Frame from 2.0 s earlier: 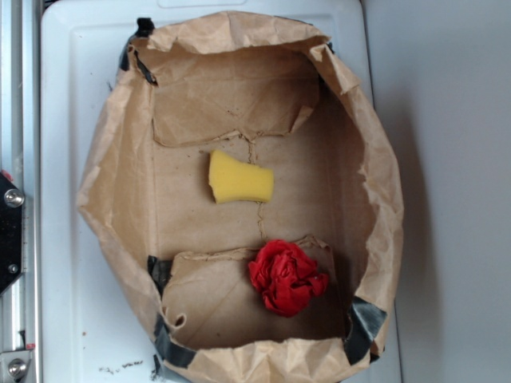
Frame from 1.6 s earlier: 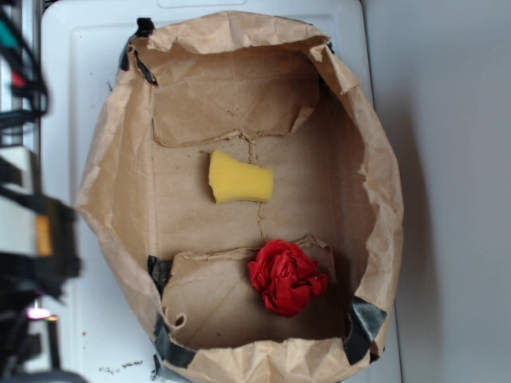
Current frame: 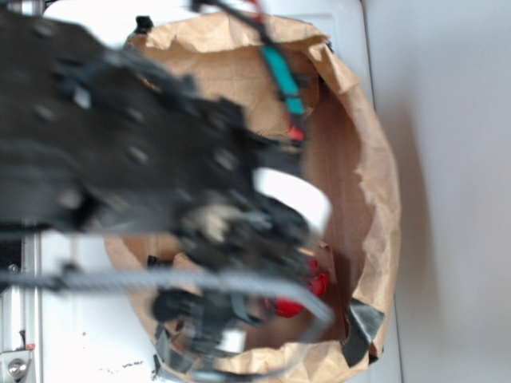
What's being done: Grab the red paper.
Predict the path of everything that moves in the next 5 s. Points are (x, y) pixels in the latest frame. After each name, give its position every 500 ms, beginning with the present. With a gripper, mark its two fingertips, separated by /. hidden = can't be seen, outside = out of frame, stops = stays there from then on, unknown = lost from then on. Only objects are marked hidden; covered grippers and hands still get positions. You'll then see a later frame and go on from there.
black robot gripper: (220, 275)/(236, 180) (206, 262)/(222, 166) (212, 262)/(228, 166) (241, 260)/(264, 168) (249, 249)/(282, 165) (247, 252)/(286, 173) (233, 283)/(275, 207) (242, 303)/(275, 231) (270, 307)/(293, 241) (285, 297)/(298, 254) (284, 290)/(293, 261)

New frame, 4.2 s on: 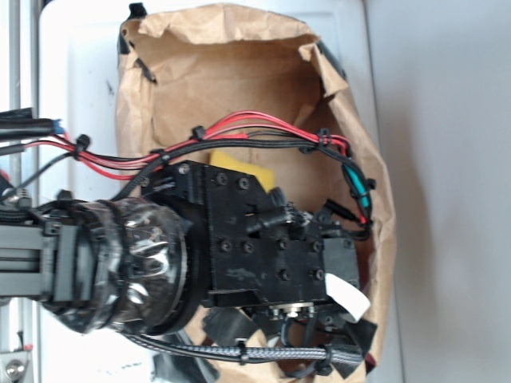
black robot gripper: (283, 307)/(302, 243) (285, 293)/(296, 258) (283, 289)/(291, 263) (310, 271)/(316, 251) (311, 251)/(321, 223) (285, 261)/(303, 207) (259, 271)/(286, 191) (273, 305)/(294, 225) (283, 319)/(303, 243) (290, 318)/(308, 247) (294, 302)/(303, 267)

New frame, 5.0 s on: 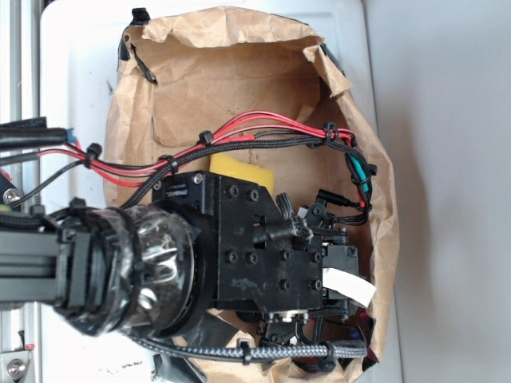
crumpled red paper: hidden hidden (296, 288) (297, 296) (300, 294) (300, 294) (300, 294) (300, 296) (300, 302) (298, 309) (299, 315)
black robot gripper: (294, 302)/(303, 267) (290, 299)/(298, 271) (297, 283)/(307, 255) (304, 258)/(319, 215) (287, 260)/(312, 193) (266, 273)/(295, 198) (263, 303)/(295, 225) (273, 317)/(301, 242) (264, 324)/(290, 250) (247, 327)/(271, 251) (246, 331)/(270, 256)

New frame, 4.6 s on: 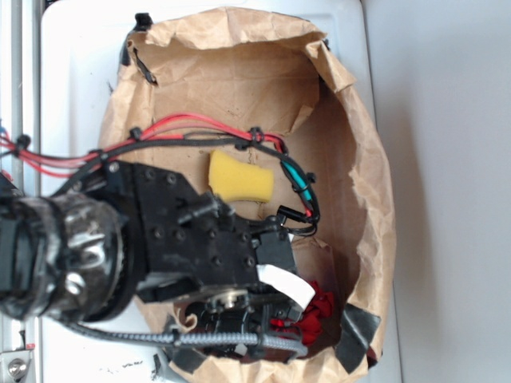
crumpled red paper: (298, 310) (299, 316) (300, 322) (300, 324) (300, 324) (301, 324) (306, 327) (311, 328) (316, 326) (319, 324) hidden
black robot gripper: (244, 327)/(267, 251) (247, 332)/(271, 257) (250, 337)/(274, 263) (250, 339)/(274, 265) (248, 339)/(272, 266) (249, 340)/(274, 268) (265, 345)/(292, 273) (279, 347)/(307, 277) (290, 347)/(315, 282) (295, 346)/(311, 289) (294, 339)/(300, 295)

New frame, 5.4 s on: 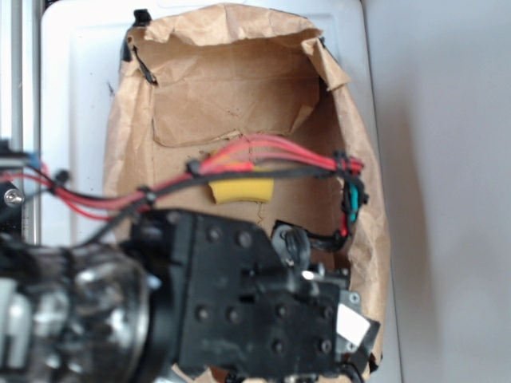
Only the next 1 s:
black robot gripper: (286, 323)/(291, 283) (286, 293)/(291, 253) (287, 243)/(292, 203)

